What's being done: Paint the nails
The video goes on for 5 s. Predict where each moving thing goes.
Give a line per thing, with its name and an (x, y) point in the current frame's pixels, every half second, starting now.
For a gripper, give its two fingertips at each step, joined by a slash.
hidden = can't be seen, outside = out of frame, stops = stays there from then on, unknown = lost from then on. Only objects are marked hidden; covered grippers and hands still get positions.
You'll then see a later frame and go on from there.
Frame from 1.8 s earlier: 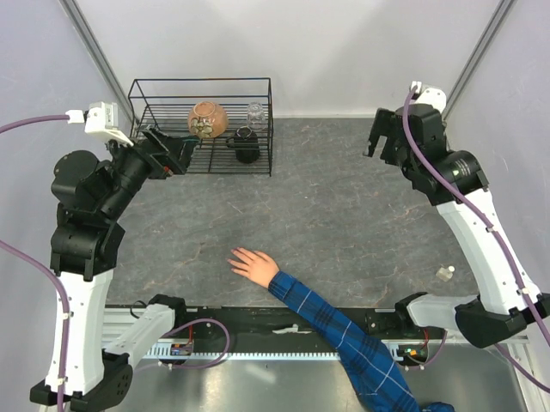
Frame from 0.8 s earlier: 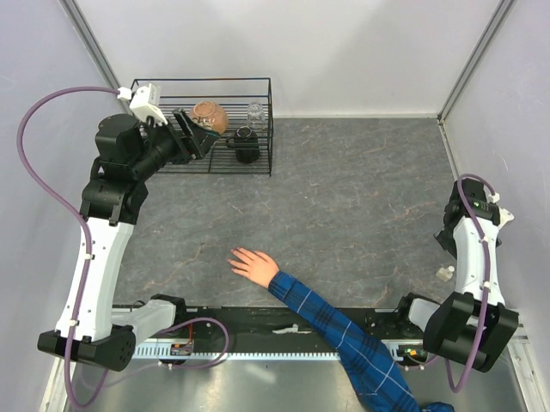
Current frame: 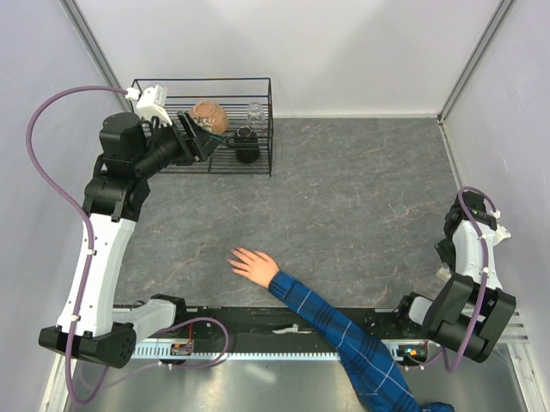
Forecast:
white-capped nail polish bottle: (445, 273) (445, 272) (405, 227) (321, 212) (299, 222) (298, 222) (298, 222) (298, 222) (301, 221) (310, 218) (311, 220)
robot's left gripper: (204, 140)/(221, 138) (204, 140)/(221, 138) (202, 144)/(219, 141) (204, 161)/(218, 158) (234, 197)/(248, 196) (268, 210)/(280, 213) (294, 211)/(305, 217) (297, 212)/(306, 217) (298, 216)/(302, 219) (307, 212)/(307, 212) (309, 218)/(309, 218)
robot's right gripper: (446, 263)/(454, 274) (449, 267)/(455, 275) (446, 259)/(447, 261) (326, 203)/(327, 203) (300, 216)/(303, 215) (343, 189)/(368, 192) (375, 208)/(399, 216) (373, 208)/(398, 215) (373, 210)/(397, 218) (331, 208)/(344, 206) (319, 216)/(321, 210)

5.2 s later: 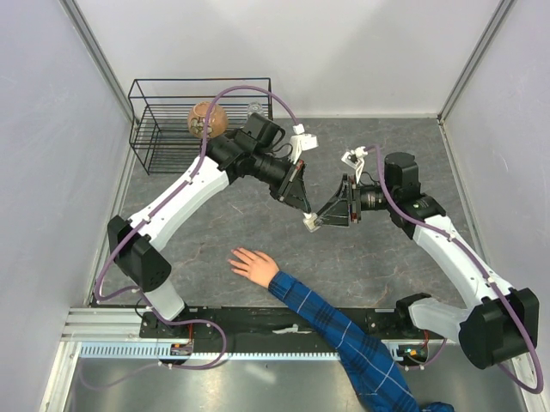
white-capped nail polish bottle: (311, 221) (311, 219) (309, 219) (310, 181) (307, 156) (306, 156) (305, 150) hidden (290, 160) (290, 151) (293, 132)
robot's left gripper: (309, 210)/(309, 210) (309, 208)/(309, 208) (310, 207)/(310, 207) (301, 161)/(308, 172) (304, 136)/(303, 141) (309, 141)/(307, 145) (309, 134)/(309, 134) (297, 117)/(308, 124) (288, 131)/(290, 143) (291, 138)/(288, 146) (295, 136)/(295, 136)
robot's right gripper: (316, 222)/(317, 216) (313, 225)/(314, 219) (310, 227)/(310, 224) (309, 195)/(310, 191) (305, 167)/(305, 163) (304, 167)/(304, 163) (296, 157)/(298, 153) (289, 146)/(296, 141) (289, 168)/(292, 162) (289, 163)/(289, 158) (286, 155)/(288, 151)

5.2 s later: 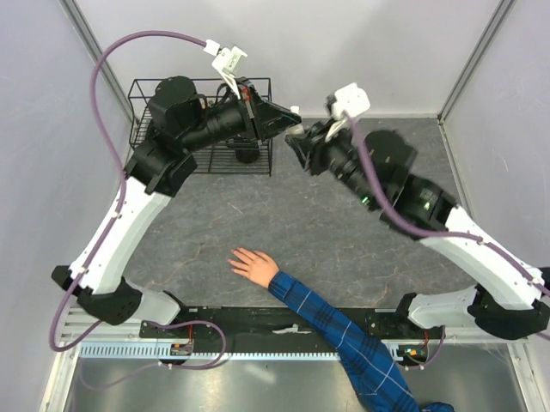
white-capped nail polish bottle: (295, 124) hidden (288, 148) (285, 153) (289, 149) (296, 143) (301, 139) (302, 135) (301, 128) (300, 121) (298, 137)
robot's left gripper: (300, 117)/(300, 117) (287, 126)/(298, 131) (288, 131)/(291, 140) (292, 134)/(292, 136) (290, 107)/(290, 107) (287, 123)/(303, 134) (287, 118)/(289, 131) (303, 124)/(301, 129) (307, 130)/(307, 130) (304, 115)/(304, 115) (285, 116)/(292, 123)
robot's right gripper: (286, 138)/(293, 134) (285, 156)/(292, 151) (293, 155)/(297, 149) (284, 163)/(285, 158) (273, 138)/(280, 134) (277, 159)/(283, 153) (303, 149)/(306, 144) (300, 149)/(300, 145) (299, 150)/(299, 146) (292, 133)/(300, 129) (300, 146)/(305, 140)

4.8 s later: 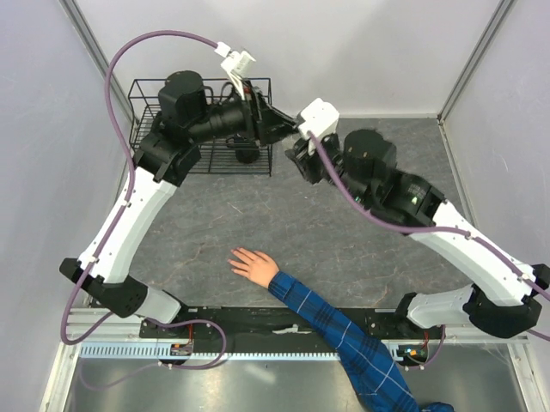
white-capped nail polish bottle: (291, 138) (302, 138) (301, 141) (298, 140) (296, 112) (294, 126) (294, 137) (294, 139) (292, 141) (294, 135) (297, 129)
robot's left gripper: (292, 119)/(300, 125) (292, 122)/(291, 132) (296, 121)/(294, 129) (301, 127)/(300, 130) (302, 102)/(302, 102) (297, 118)/(304, 123) (273, 122)/(278, 132) (284, 121)/(282, 125) (294, 127)/(291, 130) (302, 112)/(302, 112) (297, 119)/(305, 126)
robot's right gripper: (289, 150)/(295, 144) (301, 150)/(304, 145) (299, 153)/(300, 148) (296, 153)/(297, 148) (288, 126)/(295, 122) (291, 140)/(298, 135) (292, 151)/(295, 146) (291, 152)/(292, 147) (290, 154)/(290, 150) (288, 136)/(292, 133) (297, 141)/(304, 137)

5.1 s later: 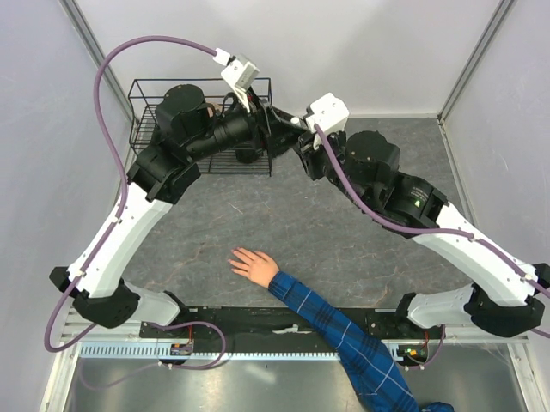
white-capped nail polish bottle: (297, 129) (313, 128) (304, 138) (304, 139) (298, 125) (301, 129) (300, 138) (296, 141) (294, 135) (296, 122) (305, 132)
robot's left gripper: (294, 118)/(308, 130) (286, 116)/(286, 124) (302, 121)/(299, 127) (308, 124)/(308, 124) (306, 114)/(306, 114) (289, 117)/(299, 128) (286, 116)/(285, 123) (301, 124)/(297, 129) (301, 122)/(301, 122) (296, 112)/(298, 113) (278, 108)/(289, 122)
robot's right gripper: (296, 142)/(303, 137) (309, 142)/(312, 138) (301, 151)/(301, 147) (301, 153)/(301, 149) (294, 138)/(300, 133) (295, 144)/(300, 138) (301, 148)/(303, 143) (293, 155)/(294, 150) (293, 151)/(294, 146) (292, 136)/(298, 131) (302, 145)/(306, 139)

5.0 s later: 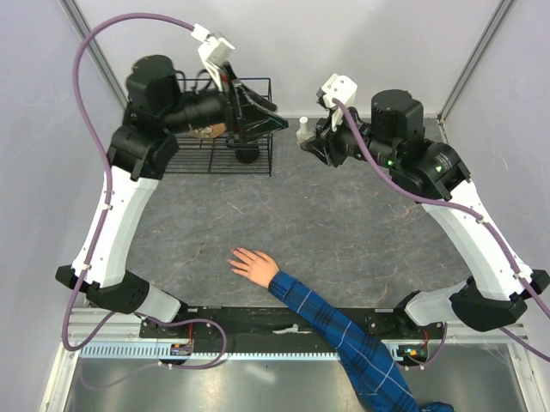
white-capped nail polish bottle: (305, 132) (290, 144) (279, 152) (280, 149) (283, 142) (288, 133) (288, 143) (283, 153) (280, 152) (282, 142) (289, 136)
robot's left gripper: (278, 108)/(288, 122) (274, 122)/(278, 131) (283, 129)/(281, 134) (284, 132)/(282, 138) (292, 132)/(292, 132) (293, 111)/(299, 116) (275, 112)/(284, 125) (280, 139)/(279, 145) (289, 137)/(285, 143) (294, 127)/(294, 127) (291, 120)/(299, 126)
robot's right gripper: (302, 145)/(307, 139) (285, 165)/(287, 160) (277, 166)/(278, 161) (278, 162)/(279, 157) (280, 156)/(281, 151) (289, 135)/(296, 129) (291, 156)/(294, 150) (281, 168)/(282, 164) (280, 167)/(279, 162) (280, 154)/(281, 150) (288, 145)/(294, 140)

